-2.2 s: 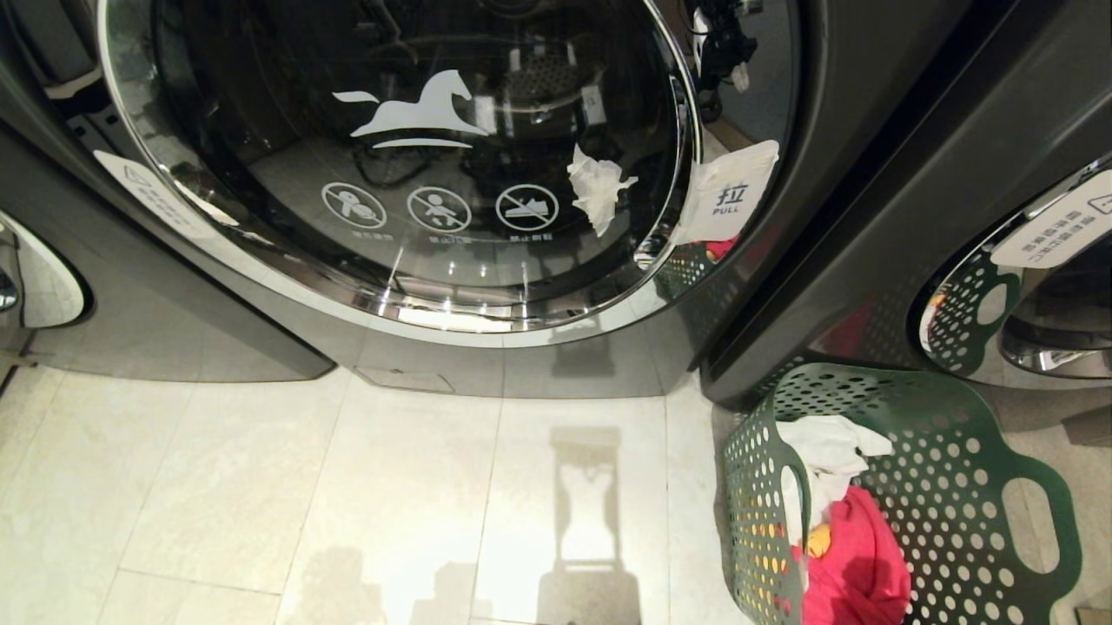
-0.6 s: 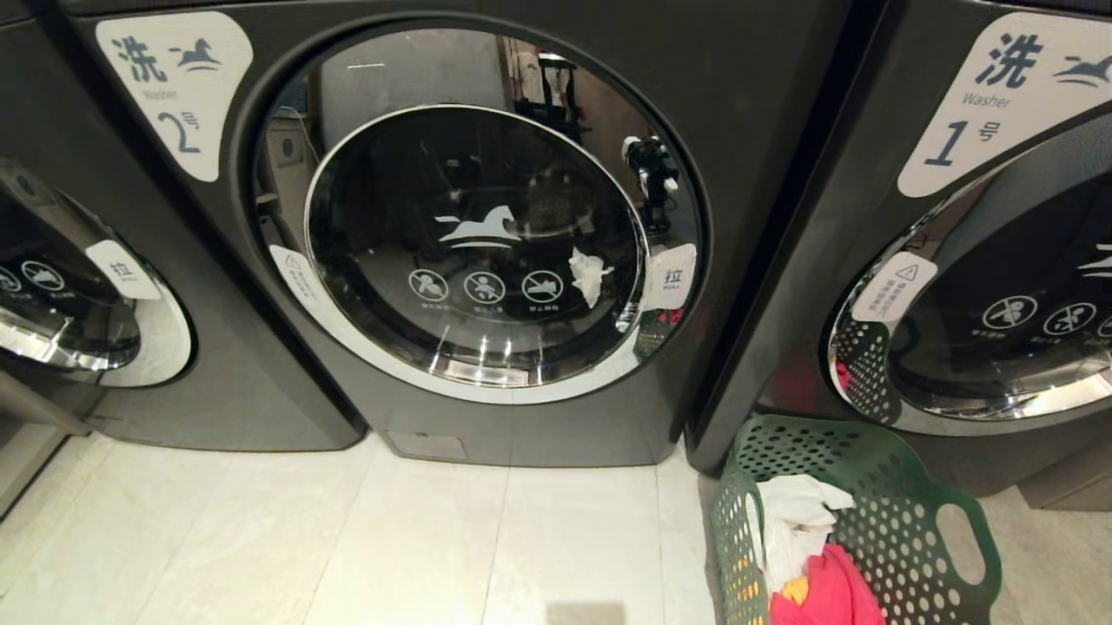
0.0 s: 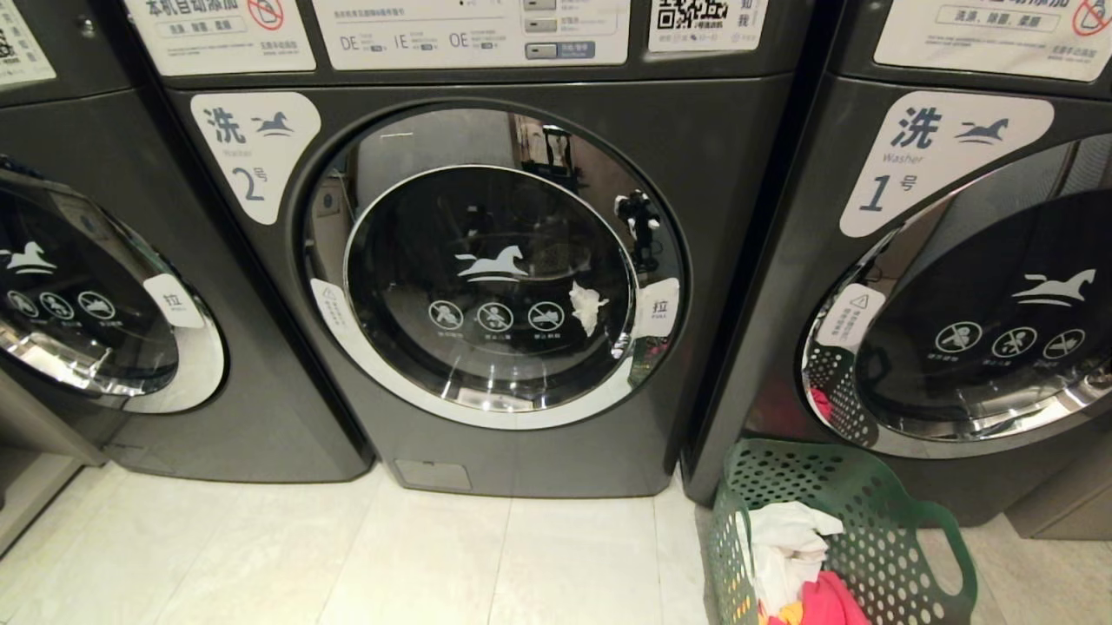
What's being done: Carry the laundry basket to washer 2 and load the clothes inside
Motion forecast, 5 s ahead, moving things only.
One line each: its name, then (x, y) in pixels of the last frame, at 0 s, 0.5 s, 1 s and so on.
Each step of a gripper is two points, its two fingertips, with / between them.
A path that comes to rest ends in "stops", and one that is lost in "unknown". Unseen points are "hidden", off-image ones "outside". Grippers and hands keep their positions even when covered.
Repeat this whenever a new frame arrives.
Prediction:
round glass washer door with chrome rim: (493, 266) (496, 277) (477, 282) (428, 283) (392, 283) (381, 284) (370, 285) (347, 291) (241, 324) (139, 356) (139, 356)

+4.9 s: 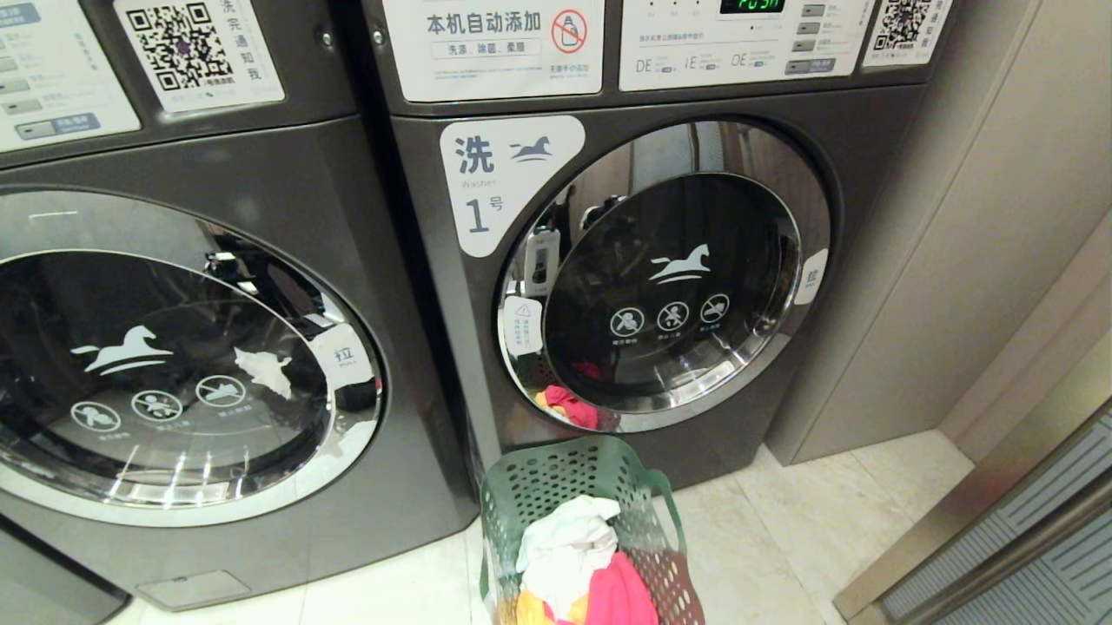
robot's left gripper: outside outside outside outside outside outside (18, 527)/(23, 528) (103, 482)/(107, 482) (199, 455)/(235, 451) (231, 440)/(295, 434) (250, 445)/(319, 438)

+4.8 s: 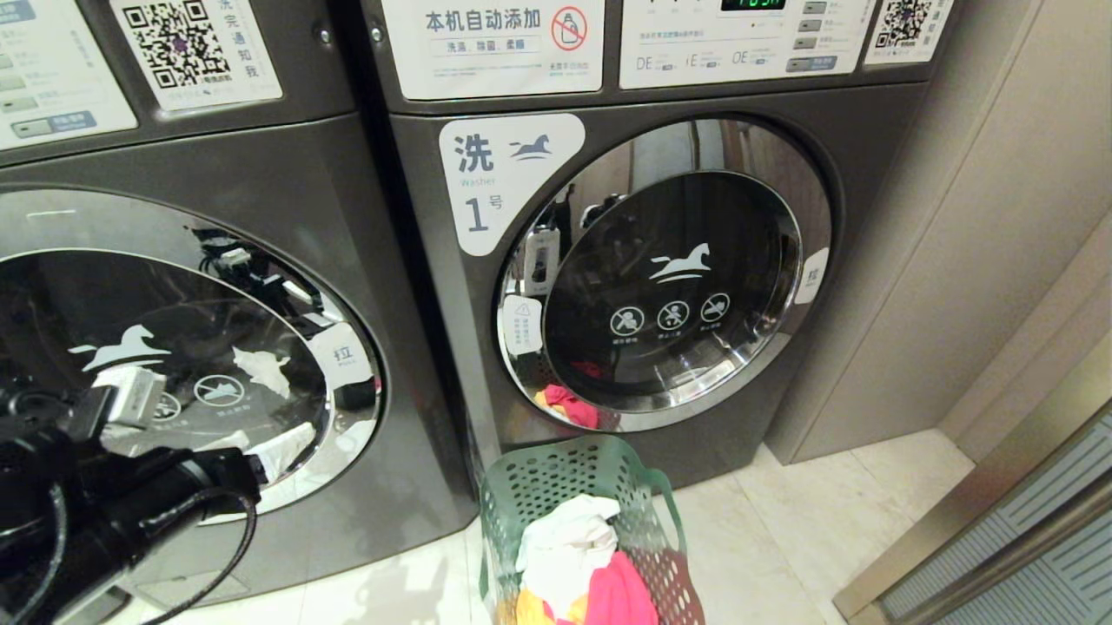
robot's left gripper: (242, 442)/(310, 436) (262, 410)/(329, 402) (278, 386)/(343, 383) (299, 380)/(360, 379) (309, 388)/(364, 384) (312, 385)/(367, 383) (285, 379)/(350, 374) (301, 356)/(361, 357) (321, 365)/(374, 369) (327, 363)/(373, 366) (316, 372)/(356, 379)

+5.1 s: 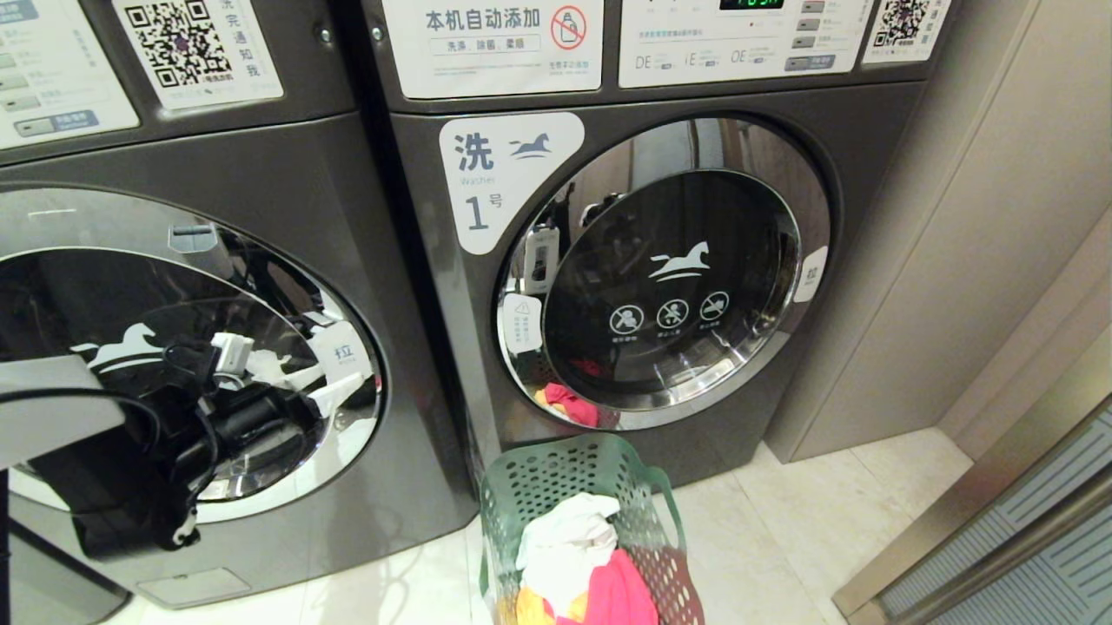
round glass washer door with chrome rim: (139, 356) (139, 356) (139, 356) (141, 355) (147, 353) (145, 351) (139, 359) (129, 368) (125, 369) (115, 383) (91, 458)
robot's left gripper: (314, 374)/(355, 384) (319, 370)/(358, 388) (323, 360)/(359, 385) (348, 351)/(381, 379) (373, 354)/(404, 383) (383, 364)/(406, 403) (391, 377)/(402, 425) (371, 399)/(372, 451) (247, 411)/(259, 450) (54, 358)/(94, 401) outside

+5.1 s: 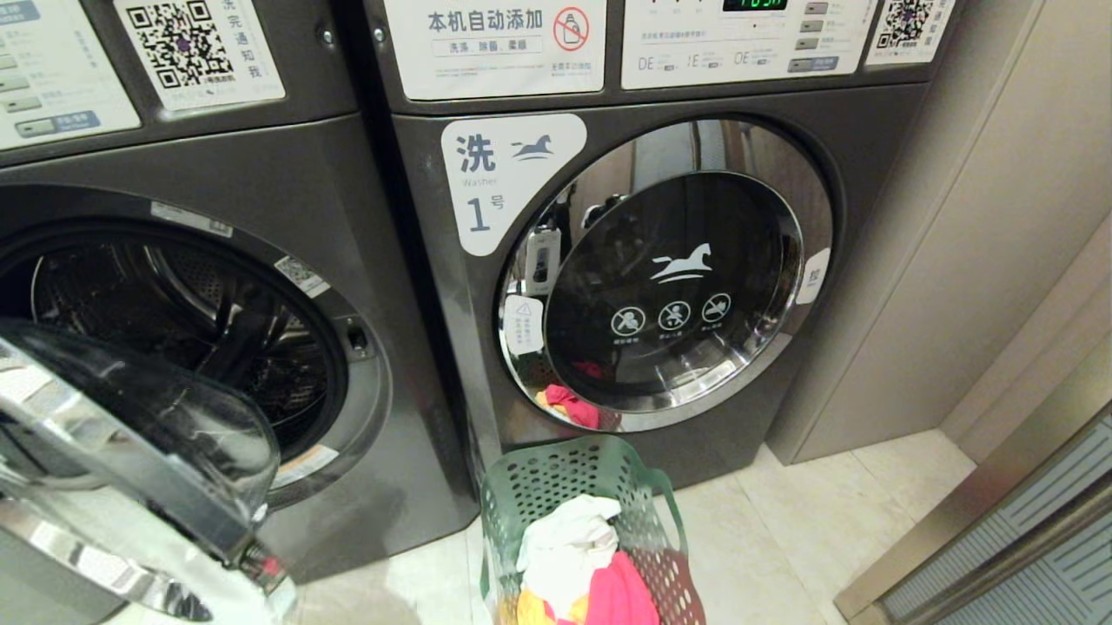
round glass washer door with chrome rim: (83, 490) (25, 548) (0, 573) (0, 574) (0, 556) hidden hidden hidden hidden hidden hidden

